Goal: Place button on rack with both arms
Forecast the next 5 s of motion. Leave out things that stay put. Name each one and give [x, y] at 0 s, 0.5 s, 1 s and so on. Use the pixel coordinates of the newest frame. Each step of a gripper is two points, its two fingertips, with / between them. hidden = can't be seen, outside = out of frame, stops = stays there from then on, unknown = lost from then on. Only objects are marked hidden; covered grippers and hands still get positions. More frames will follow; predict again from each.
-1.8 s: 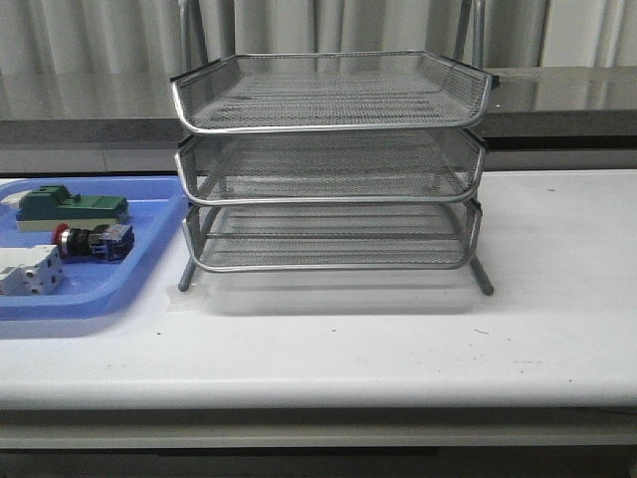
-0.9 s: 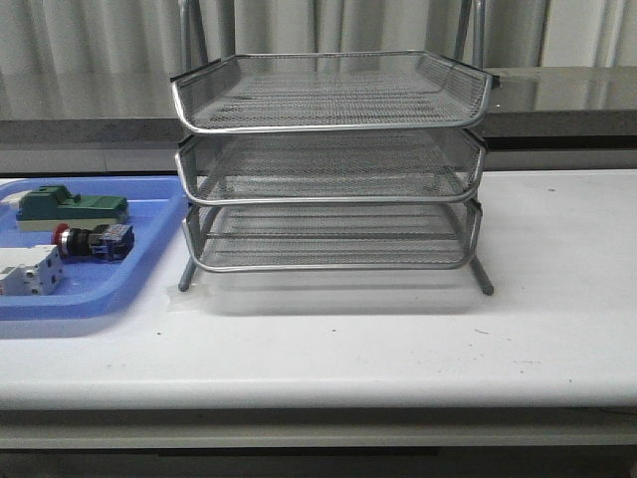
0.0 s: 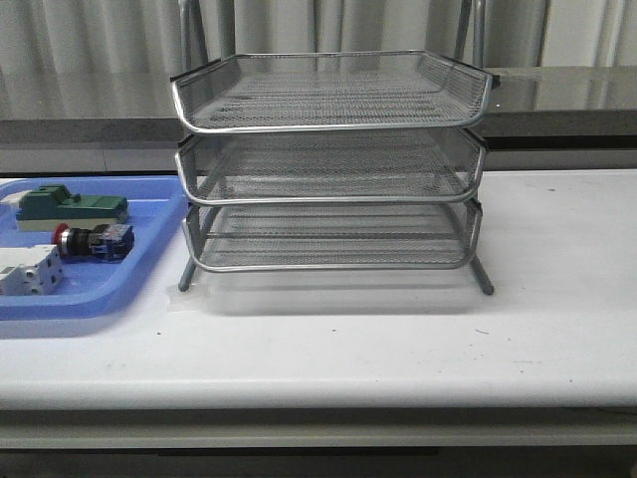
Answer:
silver mesh tray: [330, 165] [330, 165] [330, 165] [330, 165] [330, 165] [330, 165] [330, 165] [329, 169] [329, 198] [329, 208] [329, 209]
robot's right gripper: outside outside [635, 137]/outside [518, 150]/[565, 188] [468, 168]/[504, 204] [433, 178]/[464, 211] [433, 192]/[448, 209] [432, 203]/[445, 220] [461, 272]/[475, 291] [473, 277]/[503, 314] [478, 228]/[533, 288]

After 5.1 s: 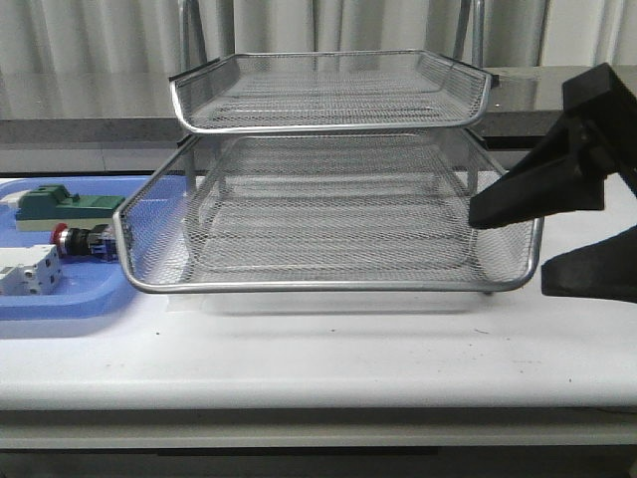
robot's left gripper: outside outside outside outside outside outside outside outside outside [0, 60]/[0, 60] [29, 132]/[43, 142]
robot's right gripper: [486, 221]/[544, 281] [625, 196]/outside outside outside outside stops

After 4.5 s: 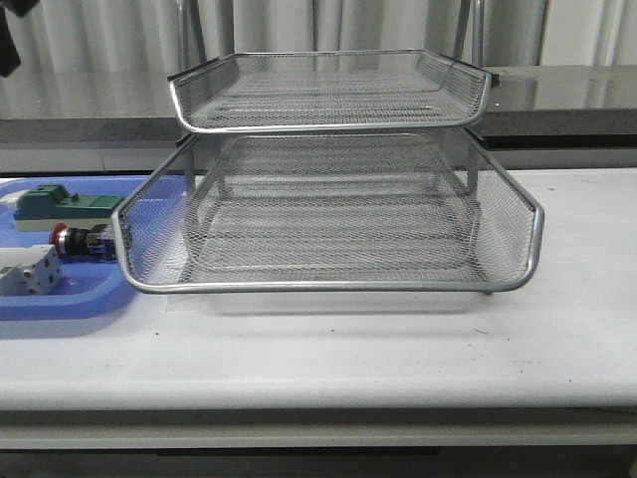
red-capped push button: [93, 242] [93, 242] [93, 242] [93, 242] [93, 242] [93, 242] [93, 242] [93, 242] [94, 244] [94, 238] [72, 202]
robot's left gripper: [0, 60]/[0, 60] [29, 132]/[43, 142] [27, 128]/[57, 149] [54, 155]/[66, 182] [86, 188]/[90, 216] [92, 217]/[97, 246] [101, 232]/[106, 261] [104, 232]/[109, 261] [104, 239]/[107, 259] [104, 239]/[106, 254] [90, 195]/[91, 206]

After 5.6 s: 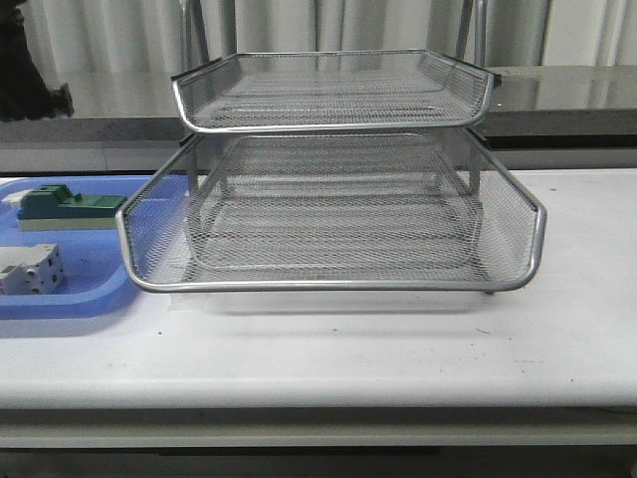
red-capped push button: [28, 104] [5, 26] [119, 91] [234, 155] [308, 208] [317, 212] stops
robot's left gripper: [33, 100]/[37, 110] outside [158, 24]/[151, 35] [316, 142]/[317, 162] [328, 181]/[331, 209] [331, 162]/[336, 194] [242, 25]/[256, 39] outside outside outside outside

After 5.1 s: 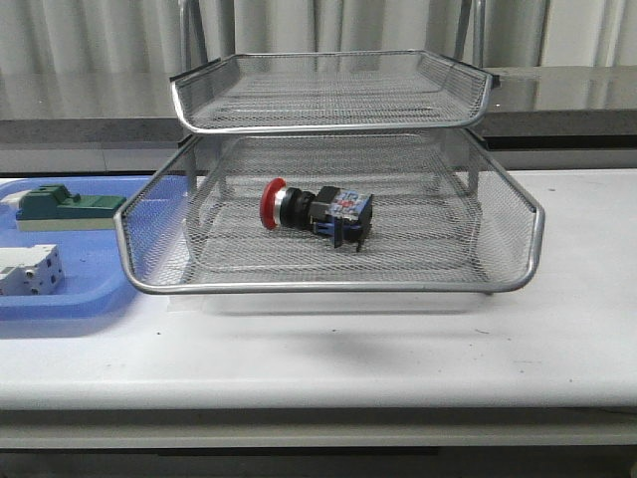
red-capped push button: [317, 212] [317, 212] [317, 212] [317, 212] [317, 212] [317, 212] [319, 204] [324, 177] [321, 159] stops
silver mesh tray: [329, 209] [329, 209] [329, 209] [329, 209] [329, 209] [329, 209] [330, 202] [330, 180] [330, 165] stops
robot's right gripper: outside outside outside outside [468, 241]/[468, 241] [385, 362]/[385, 362] [364, 325]/[364, 325] [417, 268]/[417, 268] [421, 212]/[421, 212] [461, 91]/[461, 91] outside

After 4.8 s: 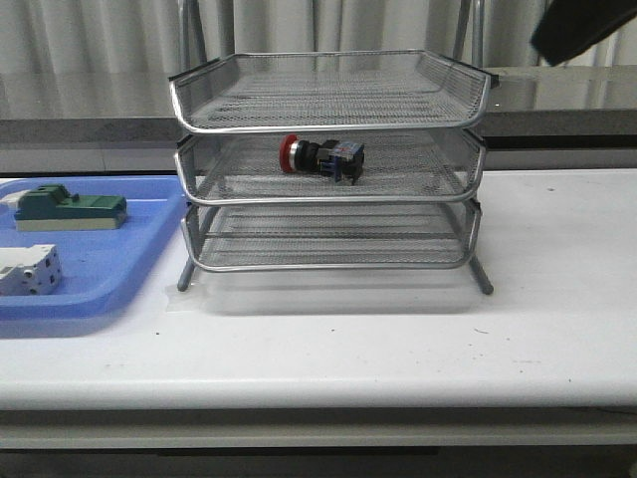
robot's right gripper: [560, 40]/[560, 40] outside outside outside outside outside outside stops

